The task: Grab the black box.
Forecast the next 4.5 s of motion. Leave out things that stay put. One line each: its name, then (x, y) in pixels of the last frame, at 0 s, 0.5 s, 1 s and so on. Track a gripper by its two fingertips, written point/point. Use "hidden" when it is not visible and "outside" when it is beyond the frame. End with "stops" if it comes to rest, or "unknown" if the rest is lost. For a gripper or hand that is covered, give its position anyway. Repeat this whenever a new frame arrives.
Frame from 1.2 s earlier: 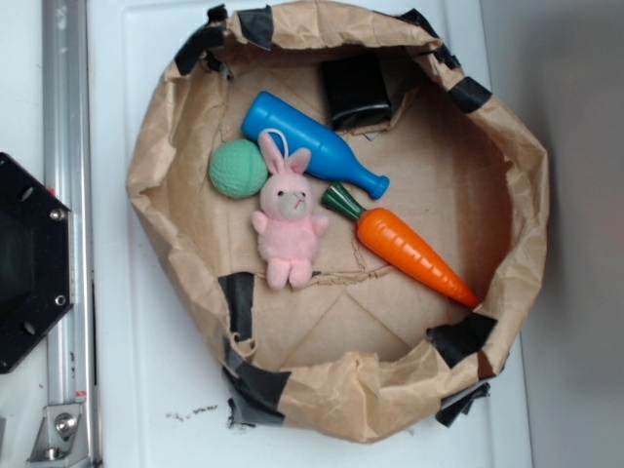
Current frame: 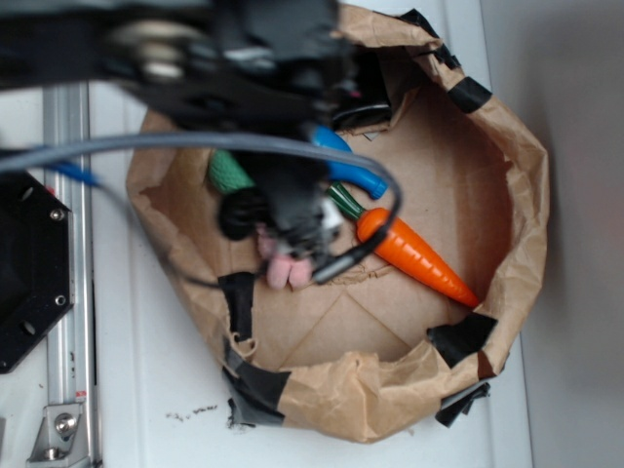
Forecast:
brown paper bag: (337, 220) (337, 220) (337, 220) (337, 220) (337, 220) (342, 220) (346, 220) stops
robot gripper: (278, 200)/(317, 171) (308, 157)/(353, 134) (330, 119)/(378, 101) (331, 119)/(380, 101) (369, 137)/(417, 119) (358, 124)/(409, 107) (348, 112)/(400, 95) (338, 100)/(392, 82) (336, 97)/(389, 79) (336, 96)/(388, 78)

